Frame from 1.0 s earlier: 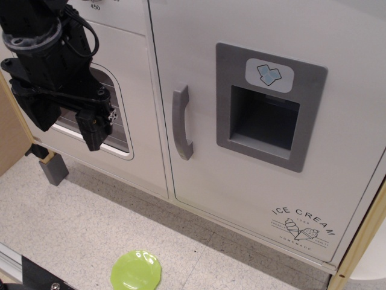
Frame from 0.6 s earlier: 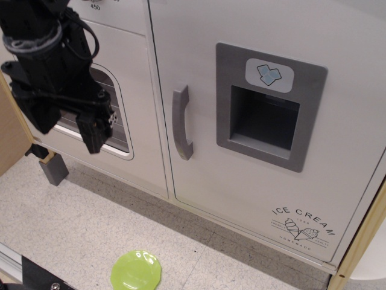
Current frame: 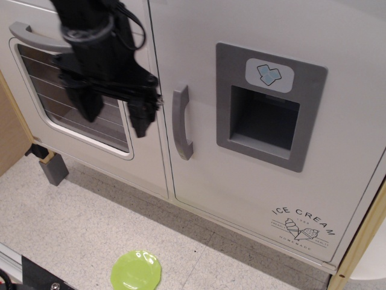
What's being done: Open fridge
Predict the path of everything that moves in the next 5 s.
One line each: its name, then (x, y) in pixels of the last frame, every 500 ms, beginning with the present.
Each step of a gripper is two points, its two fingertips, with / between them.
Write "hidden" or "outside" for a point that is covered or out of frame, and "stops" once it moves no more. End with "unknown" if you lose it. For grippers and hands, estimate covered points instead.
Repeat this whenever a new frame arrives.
white toy fridge door: (261, 108) (261, 108) (261, 108) (261, 108) (260, 109) (255, 122) (255, 123) (256, 120) stops
black robot gripper: (91, 121)/(141, 137) (136, 119)/(179, 132) (150, 116)/(187, 128) (164, 114)/(194, 124) (168, 118)/(182, 123) (154, 141)/(169, 146) (112, 133)/(139, 131) (64, 117)/(105, 107) (16, 100)/(71, 83) (49, 75)/(98, 52) (81, 67)/(127, 45)

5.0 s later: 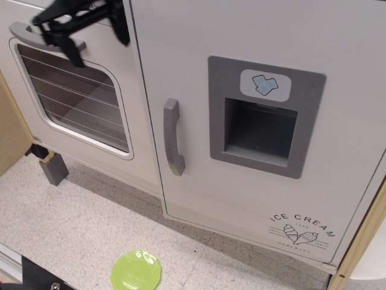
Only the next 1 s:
white toy fridge door: (257, 118) (256, 121) (251, 140)
black robot gripper: (81, 67)/(127, 45) (99, 84)/(143, 61) (82, 120)/(127, 101)

